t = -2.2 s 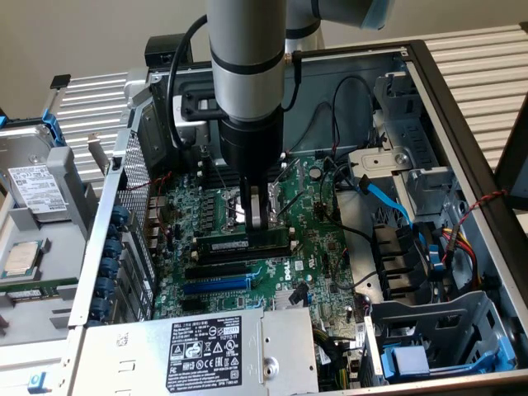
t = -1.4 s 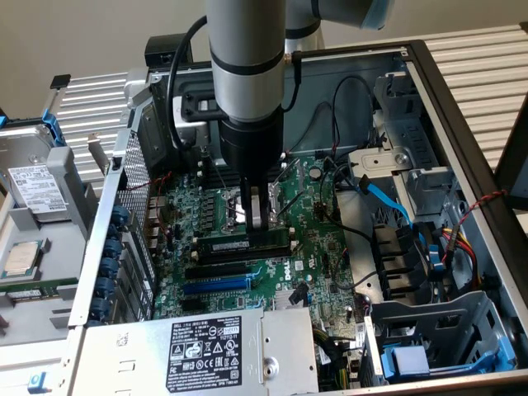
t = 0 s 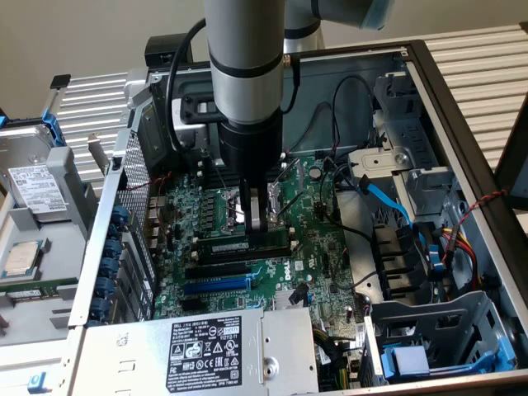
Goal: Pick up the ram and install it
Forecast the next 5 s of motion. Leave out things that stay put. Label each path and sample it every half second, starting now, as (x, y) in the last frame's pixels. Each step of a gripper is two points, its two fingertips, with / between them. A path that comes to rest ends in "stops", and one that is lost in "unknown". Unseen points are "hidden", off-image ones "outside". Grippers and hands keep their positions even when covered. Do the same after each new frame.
black robot gripper: (257, 241)/(257, 237) (257, 242)/(257, 237) (257, 243)/(257, 239) (256, 243)/(256, 236) (256, 243)/(255, 229) (255, 243)/(255, 227) (255, 243)/(254, 227) (255, 242)/(254, 226) (254, 242)/(253, 225) (252, 241)/(251, 225) (249, 241)/(248, 225)

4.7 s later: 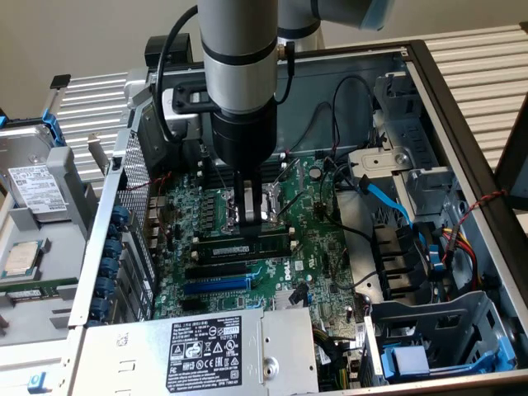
black robot gripper: (251, 241)/(250, 225) (248, 240)/(247, 225) (246, 239)/(246, 227) (246, 236)/(246, 230) (245, 237)/(245, 231) (245, 237)/(245, 233) (244, 238)/(244, 234) stops

